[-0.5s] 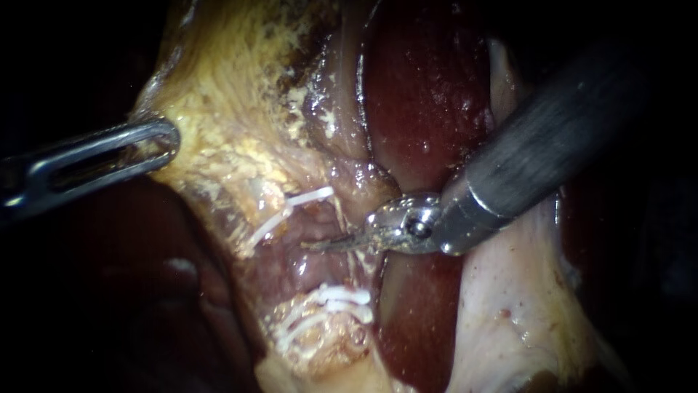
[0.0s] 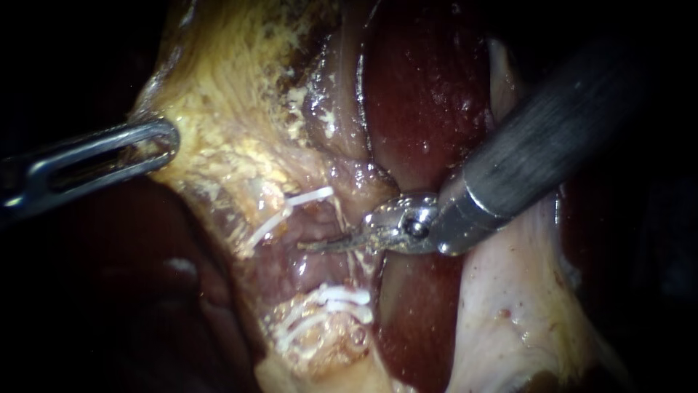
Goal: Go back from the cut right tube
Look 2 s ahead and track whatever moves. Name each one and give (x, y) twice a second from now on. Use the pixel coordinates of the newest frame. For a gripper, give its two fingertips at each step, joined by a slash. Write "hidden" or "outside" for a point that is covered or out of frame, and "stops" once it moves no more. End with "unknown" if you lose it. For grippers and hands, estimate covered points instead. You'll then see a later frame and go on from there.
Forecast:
yellow gallbladder: (238, 115) (238, 115) (238, 115) (245, 115) (284, 115)
left gripper: (178, 134)/(176, 145) (178, 134)/(175, 145) (177, 131)/(175, 143) (191, 130)/(189, 143) (256, 138)/(254, 150)
right gripper: (298, 246)/(299, 249) (304, 238)/(299, 273) (333, 240)/(335, 290) (389, 202)/(402, 263) (403, 192)/(418, 255)

